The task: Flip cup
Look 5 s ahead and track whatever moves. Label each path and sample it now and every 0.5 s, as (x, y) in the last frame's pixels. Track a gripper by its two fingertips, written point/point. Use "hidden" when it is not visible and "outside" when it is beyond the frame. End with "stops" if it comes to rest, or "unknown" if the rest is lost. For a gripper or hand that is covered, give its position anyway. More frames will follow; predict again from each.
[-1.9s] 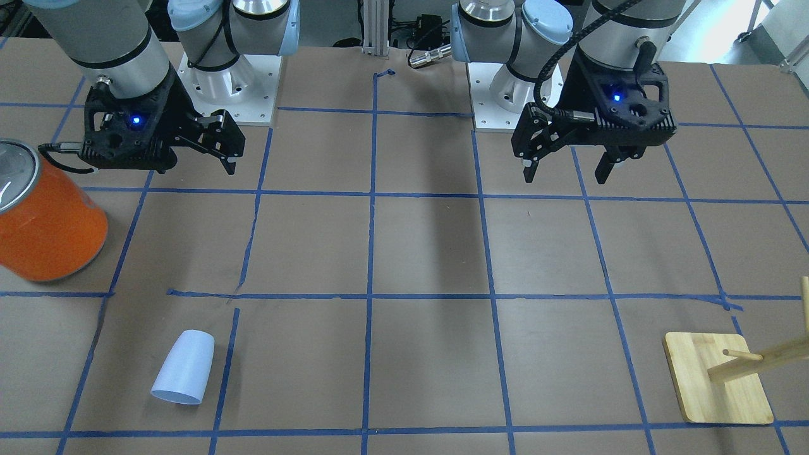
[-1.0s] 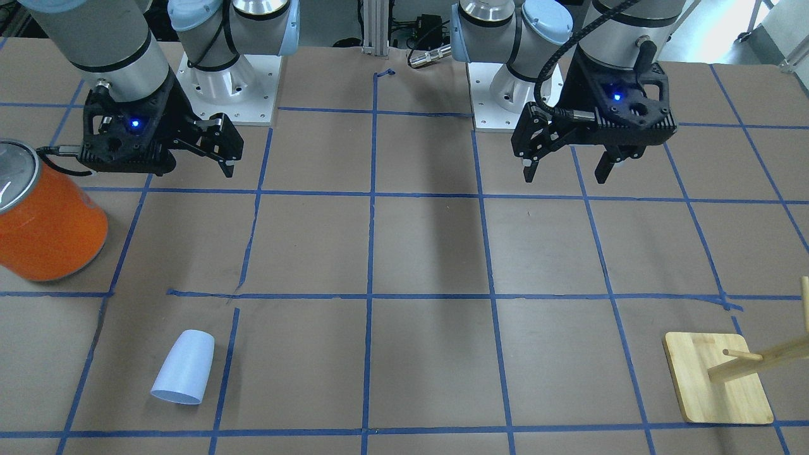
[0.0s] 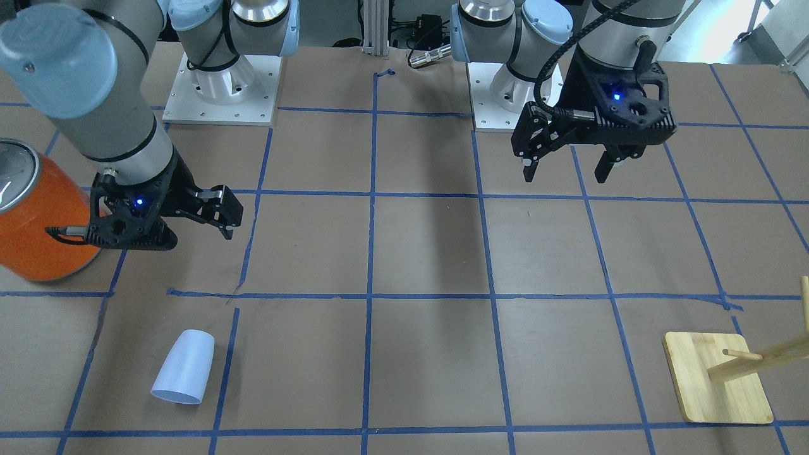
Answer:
light blue cup: (185, 368) (185, 368) (185, 368) (185, 368) (211, 371) (239, 374) (281, 371) (363, 348) (389, 336) (411, 324) (416, 313)
robot's right gripper: (228, 232)/(167, 230) (211, 306)/(155, 300) (221, 344)/(172, 337) (217, 356)/(169, 348) (207, 362)/(169, 357) (208, 360)/(164, 370) (289, 344)/(253, 370) (361, 326)/(341, 360) (395, 313)/(389, 348) (400, 305)/(401, 339) (408, 297)/(410, 330)

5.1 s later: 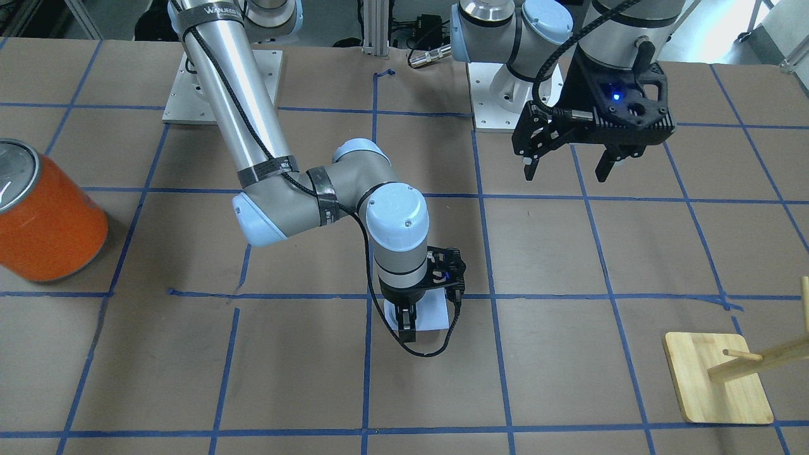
robot's left gripper: (595, 178)/(530, 177) (595, 178)/(530, 177) (595, 178)/(530, 177) (596, 178)/(531, 177) (605, 179)/(540, 179) (582, 219)/(529, 217) (512, 266)/(472, 260) (472, 291)/(440, 287) (449, 295)/(422, 292) (439, 300)/(414, 296) (425, 304)/(411, 301)
robot's right gripper: (409, 296)/(412, 329) (411, 293)/(412, 326) (411, 287)/(412, 330) (406, 274)/(386, 315) (333, 259)/(280, 279) (249, 234)/(188, 232) (200, 224)/(136, 212) (185, 214)/(116, 200) (219, 204)/(149, 193) stops

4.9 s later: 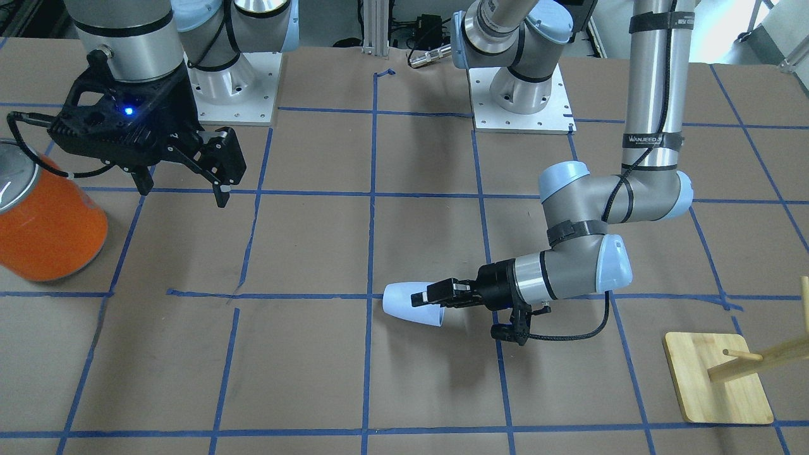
light blue cup: (413, 303) (414, 301) (421, 299) (506, 311) (563, 327) (586, 349) (586, 356) stops
robot's left gripper: (427, 304)/(411, 301) (414, 303)/(412, 302) (416, 299)/(415, 299) (466, 308)/(464, 308) (552, 320)/(549, 320) (573, 349)/(570, 349) (568, 358)/(565, 358) (575, 359)/(556, 357) (589, 330)/(538, 323) (593, 222)/(526, 210) (617, 172)/(545, 163)

